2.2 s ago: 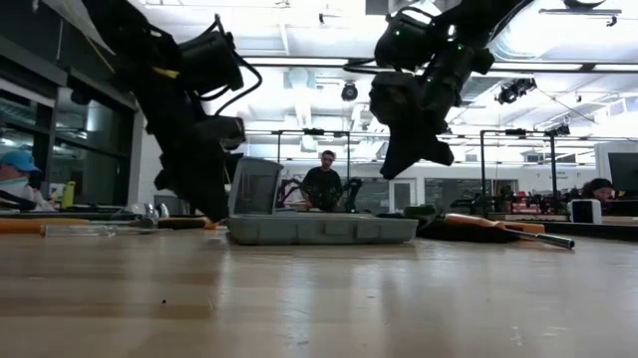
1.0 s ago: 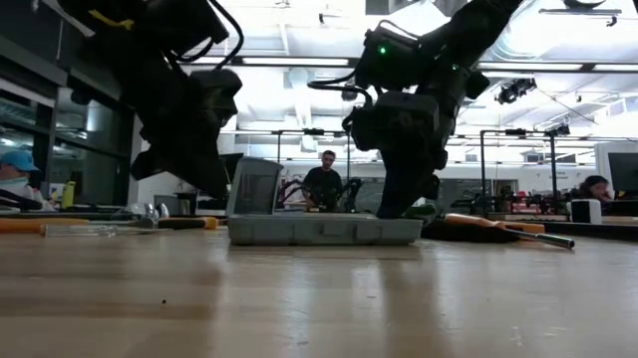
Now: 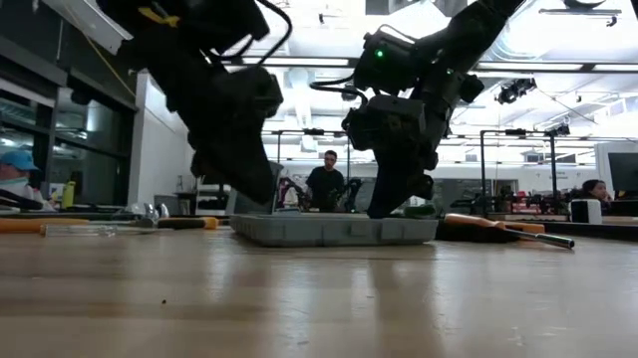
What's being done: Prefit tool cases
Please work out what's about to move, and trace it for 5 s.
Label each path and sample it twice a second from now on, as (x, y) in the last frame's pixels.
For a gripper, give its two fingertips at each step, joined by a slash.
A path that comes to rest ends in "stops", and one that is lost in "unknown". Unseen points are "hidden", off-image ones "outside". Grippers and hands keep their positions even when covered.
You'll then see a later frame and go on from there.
grey plastic tool case: (333, 230) (334, 230) (337, 230) (334, 230) (327, 230) (323, 227) (318, 224) (314, 222) (312, 230) stops
orange bit holder: hidden hidden hidden hidden hidden hidden hidden hidden (276, 179) (220, 191) (164, 215)
robot's left gripper: (267, 201)/(274, 194) (291, 237)/(298, 238) (273, 248)/(277, 249) (276, 244)/(277, 241) (259, 254)/(254, 257) (248, 261)/(246, 262) (259, 219)/(258, 219) (264, 212)/(264, 211) (277, 181)/(277, 179) (220, 192)/(220, 190) (161, 223)/(161, 221)
robot's right gripper: (374, 219)/(374, 219) (372, 218)/(372, 218) (374, 219)/(374, 219) (374, 219)/(374, 219) (374, 232)/(374, 232) (372, 239)/(372, 239) (367, 238)/(367, 238) (371, 241)/(371, 241) (375, 249)/(375, 249) stops

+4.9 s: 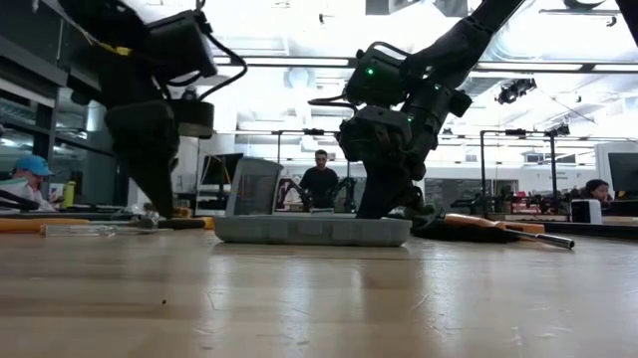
grey plastic tool case: (312, 230) (312, 230) (312, 230) (312, 230) (307, 230) (307, 230) (309, 230) (311, 230) (314, 230) (318, 230) (342, 229)
orange bit holder: (169, 211) (141, 231) stops
robot's left gripper: (171, 217)/(170, 215) (143, 237)/(142, 236) (141, 240)/(142, 238) (176, 204)/(178, 197) (272, 176)/(273, 171) (302, 225)/(294, 227) (310, 223)/(303, 225) (309, 246)/(305, 250) (310, 243)/(307, 247) (304, 258)/(303, 260) (330, 246)/(331, 249)
robot's right gripper: (376, 249)/(376, 249) (375, 249)/(375, 249) (375, 249)/(375, 249) (374, 249)/(374, 249) (367, 246)/(367, 246) (367, 246)/(367, 246) (367, 246)/(367, 246) (369, 247)/(369, 247) (367, 246)/(367, 246) (368, 242)/(368, 242) (384, 216)/(384, 216)

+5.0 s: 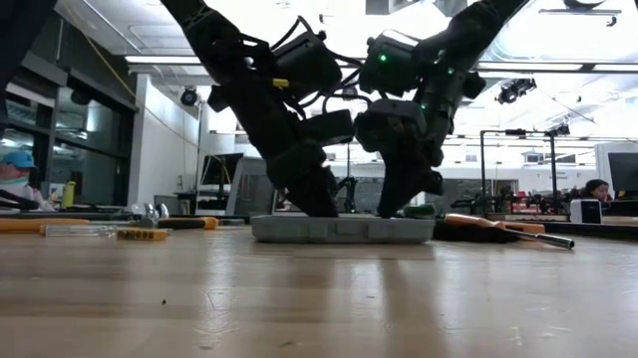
grey plastic tool case: (342, 229) (345, 229) (349, 229) (353, 229) (355, 229) (353, 228) (341, 226) (349, 228) (350, 228) (354, 228) (361, 228)
robot's left gripper: (330, 246)/(331, 249) (341, 231)/(344, 235) (343, 228)/(345, 233) (343, 246)/(342, 249) (344, 255)/(342, 259) (341, 266)/(341, 267) (344, 202)/(344, 202) (345, 179)/(345, 179) (355, 207)/(353, 207) (351, 238)/(346, 242) (348, 264)/(347, 266)
robot's right gripper: (384, 216)/(384, 216) (408, 243)/(408, 243) (415, 258)/(415, 258) (413, 258)/(413, 258) (402, 245)/(402, 245) (403, 239)/(403, 239) (397, 230)/(397, 230) (402, 236)/(402, 236) (403, 236)/(403, 236) (403, 236)/(403, 236) (407, 239)/(407, 239)

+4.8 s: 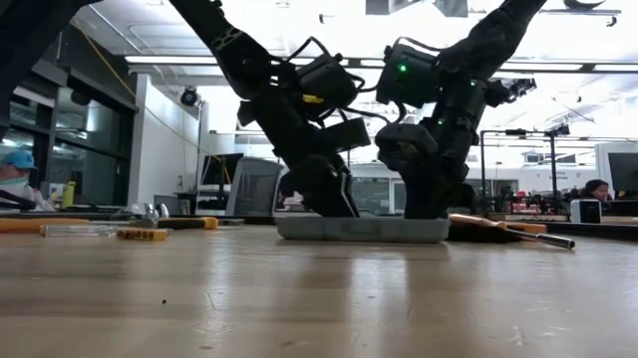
grey plastic tool case: (362, 228) (359, 228) (351, 227) (350, 227) (349, 227) (350, 227) (352, 227) (347, 227) (343, 227) stops
robot's left gripper: (352, 253)/(349, 258) (349, 244)/(349, 245) (355, 185)/(355, 185) (344, 188)/(344, 188) (336, 214)/(336, 214) (336, 214)/(336, 214) (337, 213)/(337, 213) (350, 237)/(351, 237) (350, 233)/(350, 233) (351, 223)/(351, 223) (353, 220)/(353, 220)
robot's right gripper: (406, 238)/(406, 238) (406, 238)/(406, 238) (402, 237)/(402, 237) (392, 227)/(392, 227) (367, 208)/(367, 208) (364, 223)/(364, 223) (373, 219)/(373, 219) (369, 227)/(369, 227) (355, 224)/(355, 224) (342, 204)/(342, 204) (353, 202)/(353, 202)

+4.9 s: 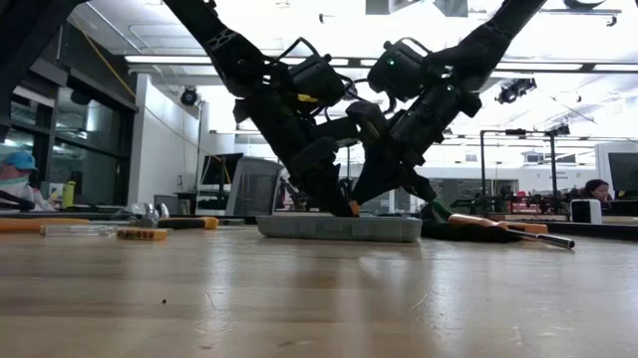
grey plastic tool case: (339, 227) (340, 227) (341, 227) (339, 227) (338, 227) (335, 227) (327, 226) (321, 225) stops
orange bit holder: (354, 210) (361, 214) hidden hidden hidden hidden hidden (336, 215) stops
robot's left gripper: (353, 220)/(353, 220) (356, 218)/(356, 218) (359, 216)/(359, 216) (359, 216)/(359, 216) (359, 195)/(359, 195) (372, 211)/(372, 211) (354, 224)/(354, 224) (344, 202)/(344, 202) (337, 188)/(333, 189) (343, 197)/(333, 202) (341, 212)/(330, 218)
robot's right gripper: (353, 202)/(353, 202) (369, 215)/(369, 215) (386, 210)/(386, 210) (379, 220)/(379, 220) (380, 207)/(380, 207) (367, 215)/(367, 215) (372, 219)/(372, 219) (371, 207)/(371, 207) (384, 200)/(384, 200) stops

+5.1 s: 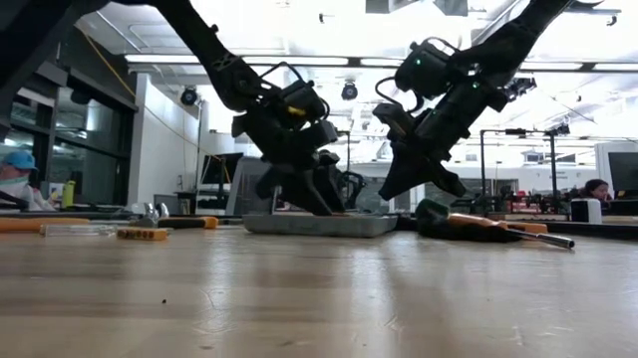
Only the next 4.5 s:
orange bit holder: (336, 215) (336, 216) (330, 211) (324, 206) (315, 203) (297, 207) (279, 211) (270, 220) (268, 232) (267, 239)
robot's left gripper: (344, 210)/(333, 217) (339, 223)/(329, 229) (336, 230)/(335, 230) (330, 216)/(330, 216) (309, 209)/(309, 210) (282, 206)/(282, 206) (268, 207)/(268, 208) (261, 243)/(259, 250) (251, 251)/(249, 261) (228, 247)/(228, 252)
robot's right gripper: (382, 198)/(382, 198) (383, 199)/(383, 199) (386, 203)/(386, 203) (382, 196)/(382, 196) (385, 198)/(385, 198) (382, 196)/(382, 196) (382, 193)/(382, 193) (397, 203)/(397, 203) (399, 205)/(399, 205) (410, 204)/(410, 204)

